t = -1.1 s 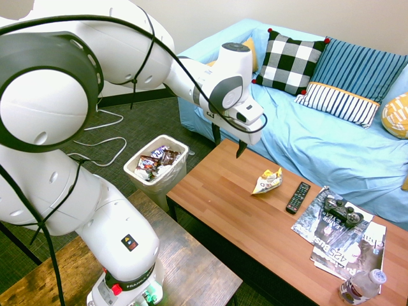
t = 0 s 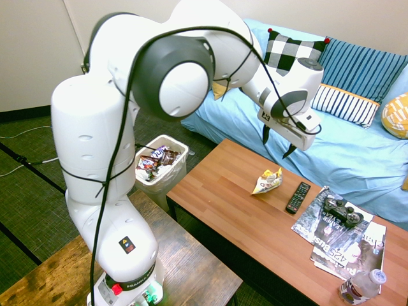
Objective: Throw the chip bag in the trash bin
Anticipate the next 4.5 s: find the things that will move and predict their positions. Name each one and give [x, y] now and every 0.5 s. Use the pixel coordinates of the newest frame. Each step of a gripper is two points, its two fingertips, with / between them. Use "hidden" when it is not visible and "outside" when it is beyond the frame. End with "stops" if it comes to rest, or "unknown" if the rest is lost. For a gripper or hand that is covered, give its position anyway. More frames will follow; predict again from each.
yellow and white chip bag: [268, 182] [268, 182] [268, 182] [268, 182] [270, 183] [273, 181] [276, 177] [261, 167] [226, 149] [191, 132]
gripper: [284, 157]/[267, 143] [288, 168]/[272, 155] [285, 186]/[271, 173] [280, 193]/[266, 180] [279, 195]/[267, 183] [276, 191]/[270, 185] [275, 187]/[274, 186] [279, 167]/[279, 167] [236, 129]/[236, 129] [185, 121]/[185, 121]

